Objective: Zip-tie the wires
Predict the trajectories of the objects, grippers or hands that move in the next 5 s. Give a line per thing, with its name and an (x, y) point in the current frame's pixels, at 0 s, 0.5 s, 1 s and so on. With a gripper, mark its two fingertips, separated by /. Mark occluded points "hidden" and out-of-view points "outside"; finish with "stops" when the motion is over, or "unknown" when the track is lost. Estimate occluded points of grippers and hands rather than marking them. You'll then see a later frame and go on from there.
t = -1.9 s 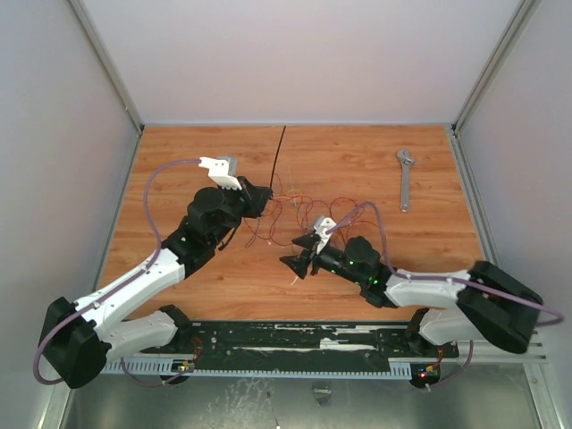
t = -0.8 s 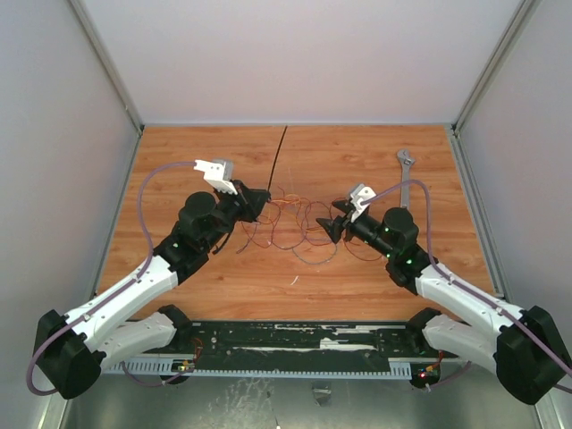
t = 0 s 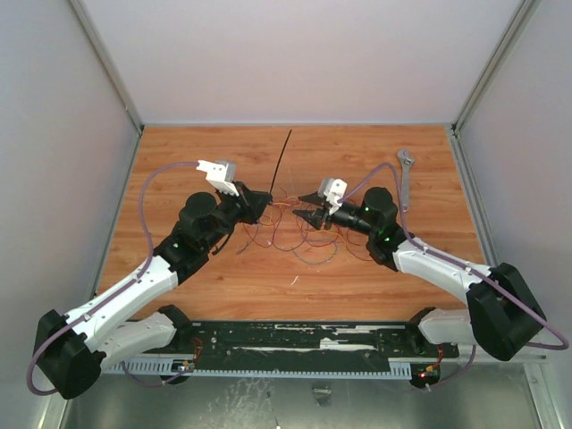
black zip tie: (279, 165) (281, 167) (282, 168) (282, 171) (282, 175) (282, 179) (281, 180) (280, 171) (281, 162) stops
left gripper: (273, 196)/(271, 201) (274, 196)/(272, 202) (274, 198)/(273, 203) (274, 200)/(273, 205) (275, 204)/(273, 209) (275, 208)/(273, 213) (274, 209)/(272, 213) (273, 200)/(271, 205) (273, 192)/(272, 198) stops
right gripper: (292, 211)/(298, 198) (291, 209)/(295, 200) (290, 207)/(292, 202) (295, 202)/(295, 200) (302, 200)/(303, 197) (310, 197)/(310, 194) (316, 195)/(317, 193) (319, 197)/(320, 195) (318, 203)/(326, 195) (323, 207)/(339, 197) (328, 212)/(350, 200)

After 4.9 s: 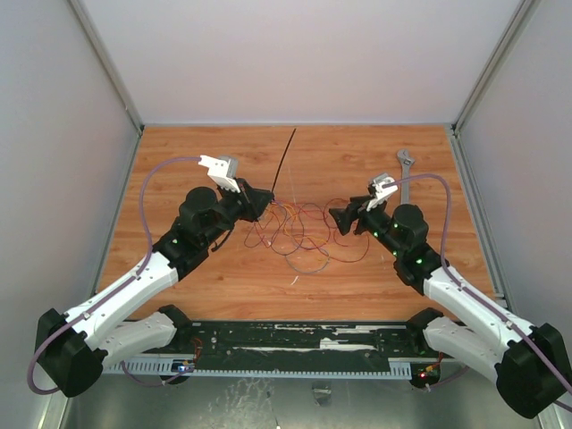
right gripper: (328, 210)/(349, 198) (330, 221)/(352, 211) (320, 196)/(340, 190) (306, 204)/(322, 204) (296, 212)/(306, 217) (304, 207)/(308, 209) (327, 197)/(329, 199) (351, 194)/(353, 196) (361, 199)/(363, 202) (356, 200)/(365, 205) (332, 192)/(345, 200)

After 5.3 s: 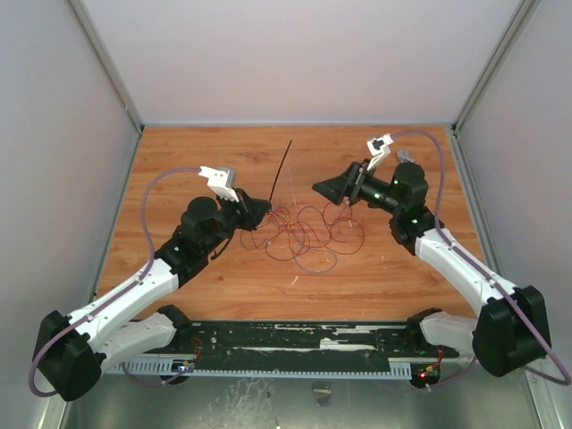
black zip tie: (279, 173) (282, 174) (282, 172) (277, 165) (279, 167) (280, 166) (282, 164) (286, 163) (292, 163) (294, 180) (308, 166)
left gripper: (272, 204)/(270, 209) (273, 205)/(272, 209) (273, 205)/(272, 209) (274, 199)/(273, 203) (279, 199)/(277, 204) (281, 199)/(280, 204) (285, 200)/(283, 204) (287, 199)/(285, 204) (288, 199)/(287, 203) (286, 213)/(284, 217) (294, 202)/(293, 206)
right gripper: (312, 186)/(324, 193) (278, 184)/(288, 187) (270, 190)/(274, 192) (266, 185)/(268, 188) (269, 186)/(270, 189) (270, 186)/(272, 189) (272, 184)/(274, 186) (276, 181)/(278, 183) (282, 177)/(285, 180) (291, 168)/(307, 174) (352, 163)/(384, 179)

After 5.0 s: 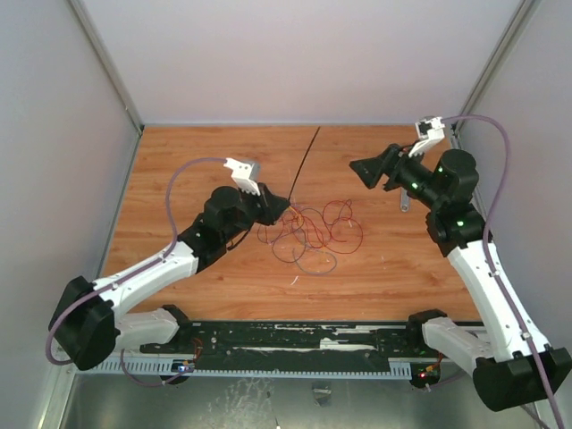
tangled coloured wires: (310, 233) (337, 247) (324, 248) (314, 243) (313, 231) (311, 224) stops
black zip tie: (303, 165) (367, 168) (338, 162) (310, 172) (293, 159) (285, 152) (279, 151) stops
left gripper: (290, 201)/(289, 206) (336, 210)/(335, 215) (320, 195)/(319, 200) (304, 196)/(302, 200) (294, 179)/(291, 184) (290, 172)/(286, 177) (285, 169)/(276, 177) (267, 161)/(260, 180) (208, 187)/(195, 209) (192, 210)/(174, 225) (191, 212)/(162, 225)
right gripper: (349, 164)/(382, 179) (383, 161)/(406, 182) (393, 164)/(412, 185) (395, 167)/(412, 186) (394, 168)/(412, 189) (393, 170)/(411, 189) (392, 174)/(410, 193) (389, 185)/(409, 204) (389, 228)/(407, 236) (384, 236)/(402, 242) (385, 234)/(401, 241)

